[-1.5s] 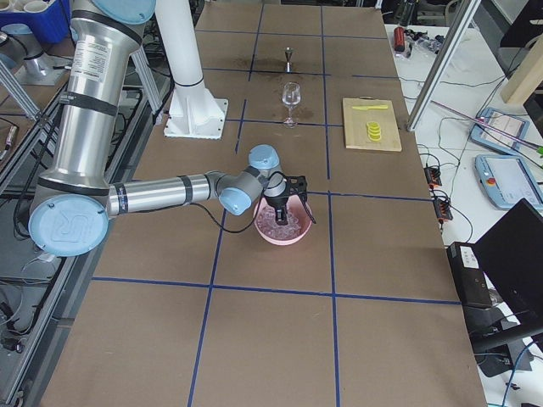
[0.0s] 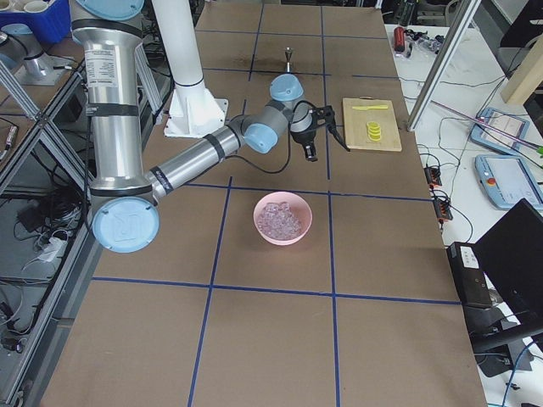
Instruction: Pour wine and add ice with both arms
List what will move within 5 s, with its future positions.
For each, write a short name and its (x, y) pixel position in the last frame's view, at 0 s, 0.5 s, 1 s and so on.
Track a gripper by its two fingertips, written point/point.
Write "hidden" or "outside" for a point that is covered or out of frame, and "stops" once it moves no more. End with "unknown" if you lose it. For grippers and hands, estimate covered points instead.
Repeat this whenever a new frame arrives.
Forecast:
clear ice cube: (312, 160) (305, 130) (297, 100) (294, 85) (294, 84) (292, 84) (291, 88) (291, 94) (291, 100) hidden hidden
robot's right gripper: (313, 153)/(314, 159) (315, 109)/(315, 115) (302, 88)/(302, 93) (289, 80)/(289, 84) (293, 79)/(293, 83) (292, 80)/(292, 84) (291, 82)/(291, 86) (291, 75)/(291, 88) (306, 82)/(308, 96) (329, 120)/(338, 135) (319, 184)/(331, 203)

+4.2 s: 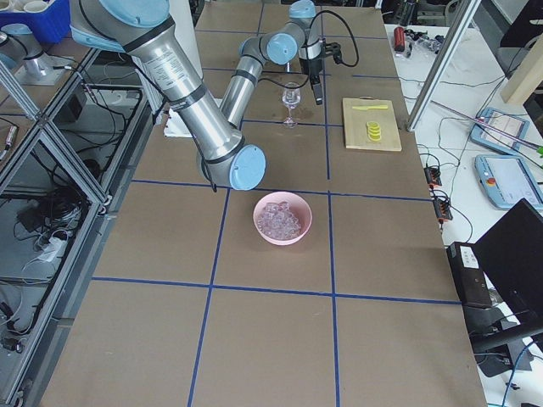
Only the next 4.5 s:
robot's right gripper: (314, 91)/(318, 104) (331, 138)/(342, 153) (309, 207)/(320, 228) (280, 264)/(285, 291) (280, 266)/(284, 294) (278, 266)/(281, 294) (268, 257)/(270, 285) (261, 258)/(263, 286) (265, 256)/(267, 285) (267, 255)/(270, 283)

